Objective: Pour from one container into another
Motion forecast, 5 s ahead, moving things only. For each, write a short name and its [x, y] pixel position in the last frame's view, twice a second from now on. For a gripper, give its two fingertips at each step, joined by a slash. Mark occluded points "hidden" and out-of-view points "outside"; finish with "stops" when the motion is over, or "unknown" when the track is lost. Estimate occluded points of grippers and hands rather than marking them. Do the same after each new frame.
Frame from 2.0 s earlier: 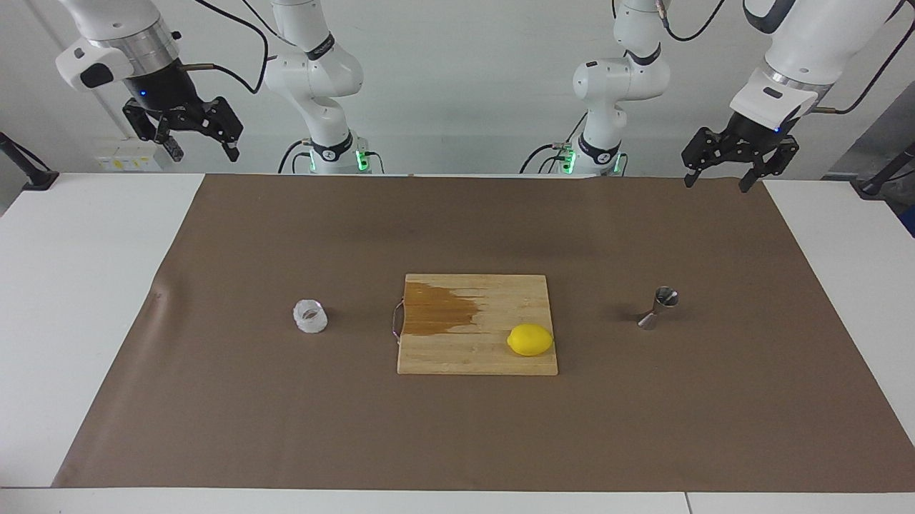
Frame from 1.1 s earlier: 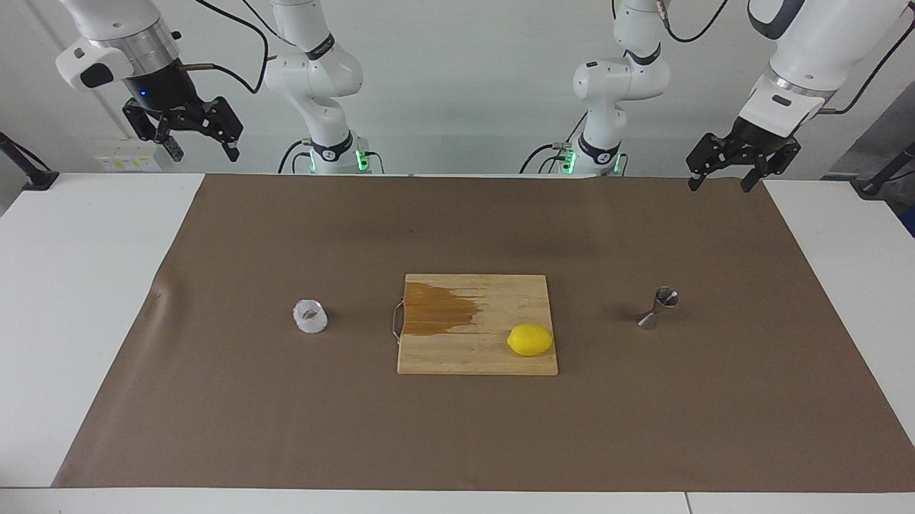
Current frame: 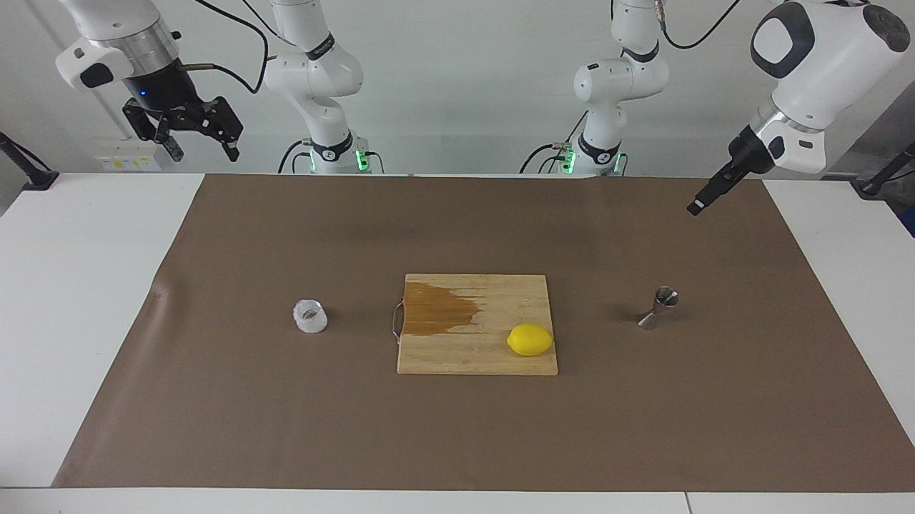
robot's left gripper: [695, 210]/[716, 192] [693, 222]/[692, 195] [714, 247]/[695, 216] [721, 269]/[689, 239] [713, 284]/[677, 257] [691, 301]/[655, 275] [689, 306]/[652, 281] [685, 307]/[648, 282] [681, 307]/[650, 286] stops

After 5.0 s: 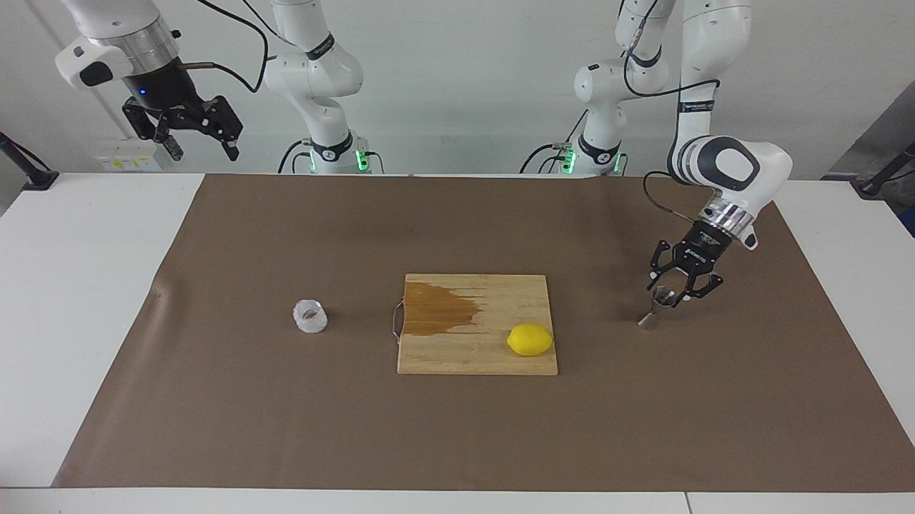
metal jigger: [658, 307] [658, 307] [659, 308] [659, 308] [659, 308] [659, 310] [648, 313] [609, 311] [555, 301] [510, 287] [480, 282]
robot's left gripper: [676, 307]/[653, 291] [680, 308]/[656, 292] [686, 310]/[661, 295] [681, 311]/[656, 296] [678, 311]/[657, 298] [679, 311]/[658, 298] [676, 313]/[654, 300] [633, 311]/[612, 296] [568, 297]/[547, 281] [521, 282]/[504, 267] [485, 276]/[470, 261]

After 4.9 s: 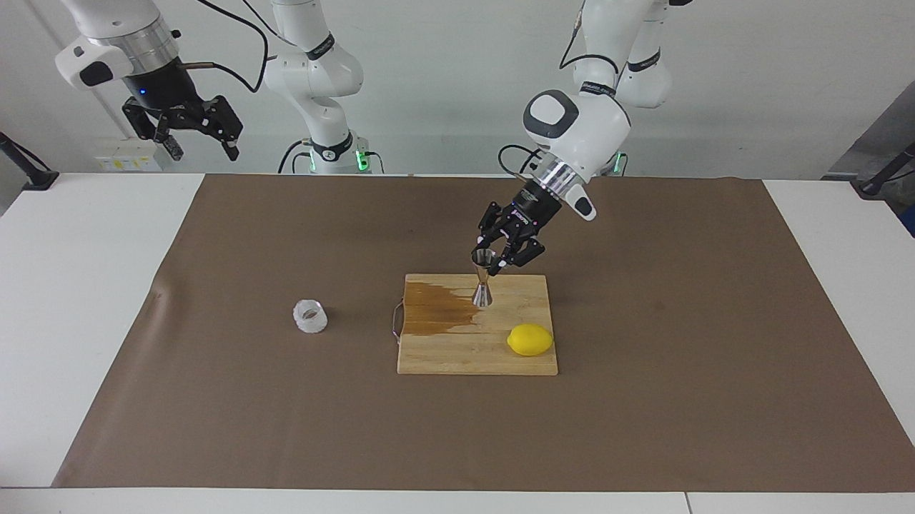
metal jigger: [483, 278] [470, 293] [452, 302] stops
robot's left gripper: [491, 274]/[477, 258] [477, 294]/[462, 280] [456, 301]/[441, 287] [452, 302]/[438, 288] [462, 306]/[437, 282] [461, 298]/[435, 269] [516, 303]/[501, 268] [567, 297]/[569, 267] [654, 267]/[674, 249] [673, 226]/[714, 224] [684, 188]/[733, 190]
robot's right gripper: [180, 156]/[233, 156] [180, 156]/[233, 156] [180, 156]/[233, 156] [180, 156]/[233, 156] [180, 156]/[233, 156] [183, 156]/[236, 156] [194, 154]/[247, 147] [165, 182]/[215, 160] [164, 220]/[207, 190] [214, 281]/[240, 244] [272, 324]/[289, 285]

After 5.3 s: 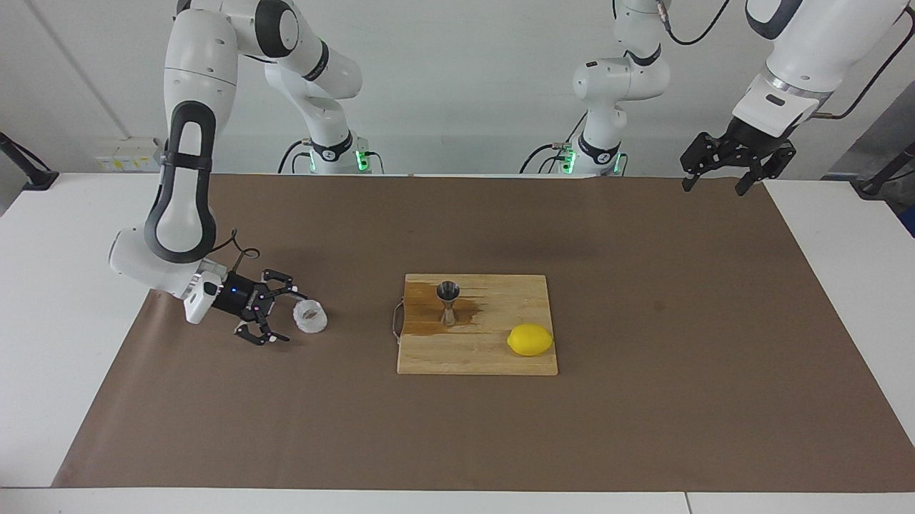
small translucent white cup: [310, 316] [310, 316] [312, 316] [312, 316] [314, 316] [345, 304] [383, 290] [417, 283] [419, 283] [422, 283] [428, 281]
robot's right gripper: [289, 339]/[305, 301] [306, 331]/[319, 295] [309, 333]/[322, 297] [311, 337]/[325, 302] [323, 333]/[330, 314] [339, 329]/[347, 310] [395, 308]/[403, 289] [419, 303]/[426, 285] [421, 303]/[427, 286] [418, 305]/[423, 289] [427, 303]/[430, 288]

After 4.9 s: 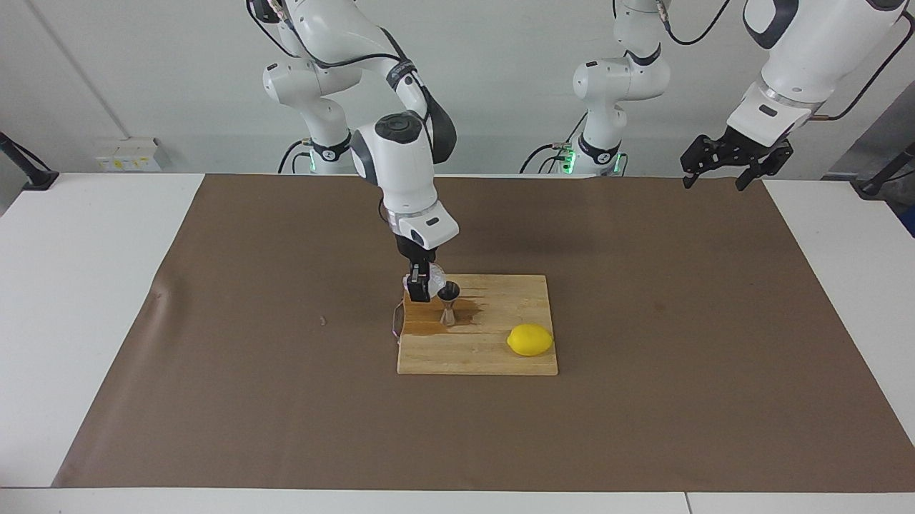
small translucent white cup: [426, 281] [432, 281] [432, 281] [426, 283] [416, 285] [427, 280] [420, 285] [362, 301] [309, 314] [308, 323] [316, 320]
robot's right gripper: [425, 303]/[429, 288] [431, 302]/[432, 288] [431, 302]/[432, 288] [429, 302]/[430, 289] [413, 307]/[418, 293] [424, 301]/[431, 287] [417, 307]/[426, 292] [363, 326]/[374, 309] [306, 332]/[317, 316] [321, 341]/[331, 325] [316, 341]/[334, 311]

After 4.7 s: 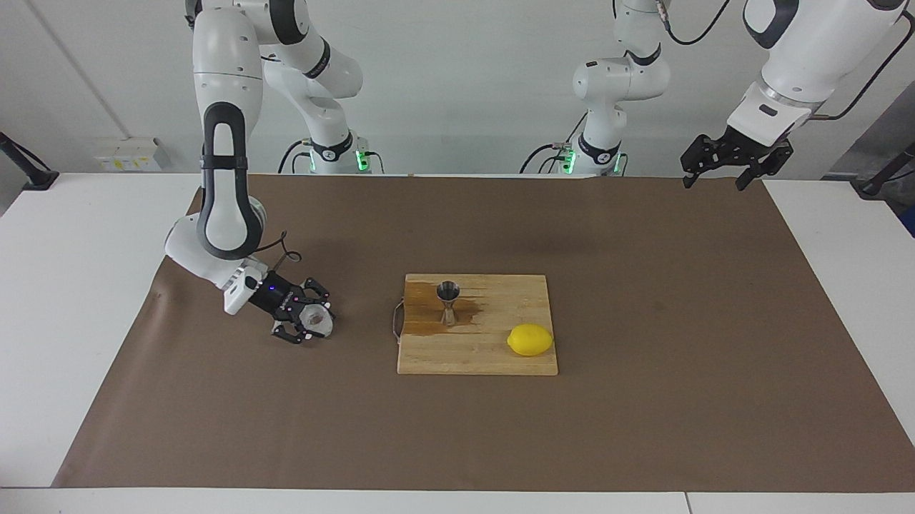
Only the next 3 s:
robot's right gripper: [325, 338]/[335, 320] [310, 338]/[329, 303] [297, 301]/[319, 266] [272, 279]/[304, 248] [246, 226]/[291, 213] [225, 191]/[272, 191] [200, 181]/[248, 183]

